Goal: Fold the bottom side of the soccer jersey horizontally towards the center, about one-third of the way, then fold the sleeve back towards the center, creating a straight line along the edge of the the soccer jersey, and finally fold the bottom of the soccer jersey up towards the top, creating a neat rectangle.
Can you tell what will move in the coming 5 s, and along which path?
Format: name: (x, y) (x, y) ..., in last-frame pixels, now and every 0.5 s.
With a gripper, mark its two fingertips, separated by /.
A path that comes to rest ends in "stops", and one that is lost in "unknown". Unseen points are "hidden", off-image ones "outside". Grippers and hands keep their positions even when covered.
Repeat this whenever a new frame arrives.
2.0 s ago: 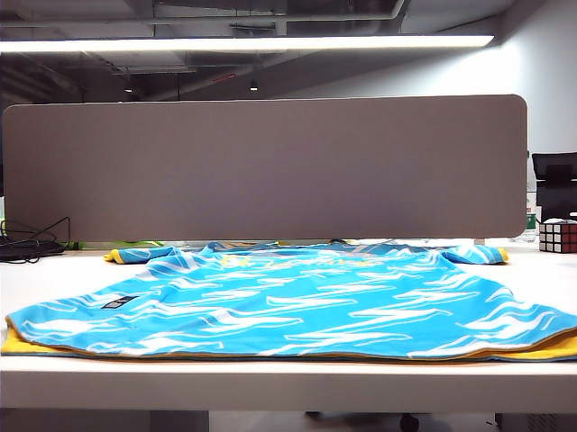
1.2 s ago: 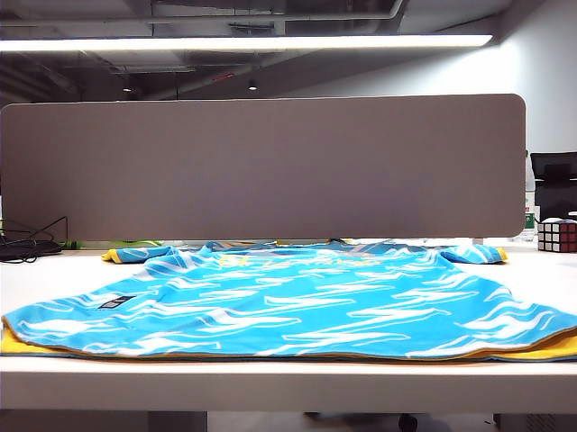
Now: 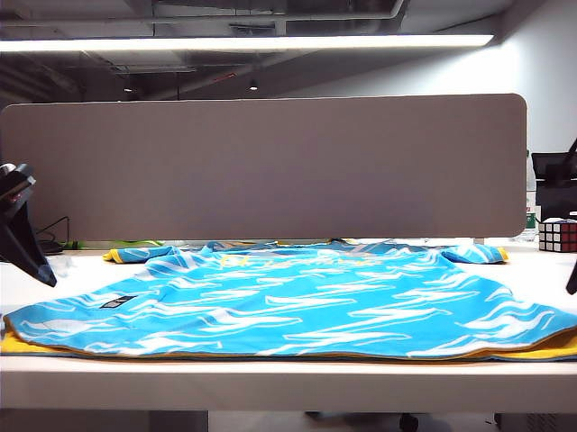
blue soccer jersey with yellow trim: (298, 303) (297, 303) (295, 307) (290, 321) (292, 289) (292, 263) (296, 275) (302, 284) (305, 293) stops
robot's left gripper: outside/(54, 293) (35, 337)/(84, 301) (55, 340)/(102, 310) (77, 342)/(83, 338) (50, 174)/(56, 167) outside (141, 165)/(147, 162) (119, 233)/(149, 221) (36, 237)/(72, 224) (14, 287)/(61, 268) (30, 287)/(73, 269)
robot's right gripper: outside (537, 297)/outside (493, 302)/(547, 344) (531, 336)/(534, 338) (575, 167)/outside outside (482, 163)/(484, 164) (469, 200)/(497, 220) (561, 209)/outside (573, 240)/outside (554, 265)/outside

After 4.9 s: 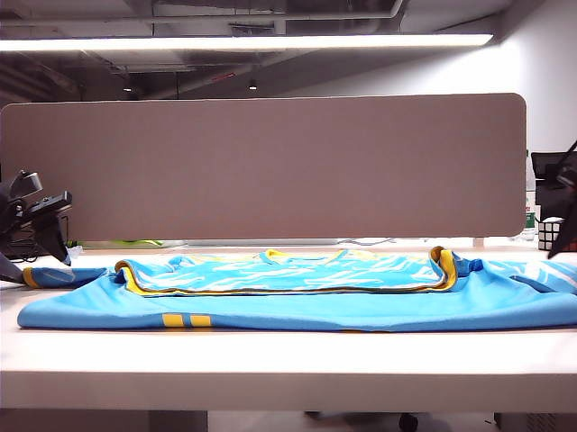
blue soccer jersey with yellow trim: (305, 293) (305, 293) (308, 287) (300, 284) (299, 290) (299, 293) (299, 293) (299, 293) (302, 293) (303, 293) (291, 290)
robot's left gripper: (29, 287)/(72, 269) (73, 278)/(77, 275) (103, 222)/(107, 220) (192, 215)/(195, 213) (127, 248)/(155, 246) (29, 185)/(68, 175) outside/(48, 250) (2, 320)/(56, 284) (66, 333)/(111, 295) (95, 328)/(102, 323) (36, 306)/(42, 301)
robot's right gripper: (559, 265)/outside (547, 289)/(552, 292) (532, 224)/(534, 225) (410, 225)/(412, 226) (408, 242)/(443, 254) (504, 158)/(544, 171) (552, 221)/outside (549, 291)/outside (516, 290)/(566, 332) (528, 321)/(530, 323) (557, 261)/(559, 263)

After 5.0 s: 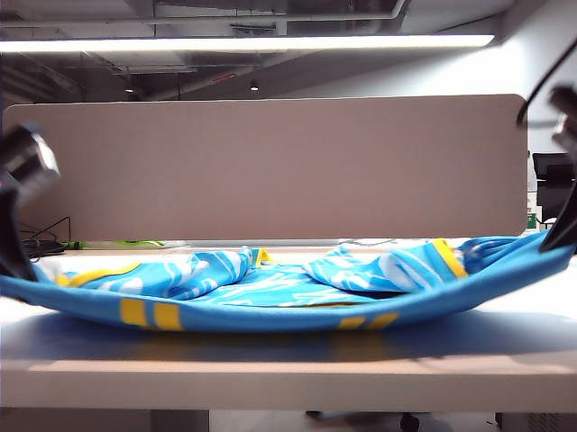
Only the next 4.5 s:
blue soccer jersey with yellow trim: (290, 290) (283, 240) (280, 230) (281, 257) (291, 270) stops
robot's left gripper: (32, 303)/(39, 298) outside (80, 153)/(85, 148) (146, 196)/(158, 187) (141, 98)/(149, 90) outside outside outside outside outside
robot's right gripper: (561, 256)/(563, 257) outside (528, 160)/(529, 162) (455, 202)/(465, 209) (448, 112)/(463, 125) (543, 2)/(544, 3) outside outside outside outside

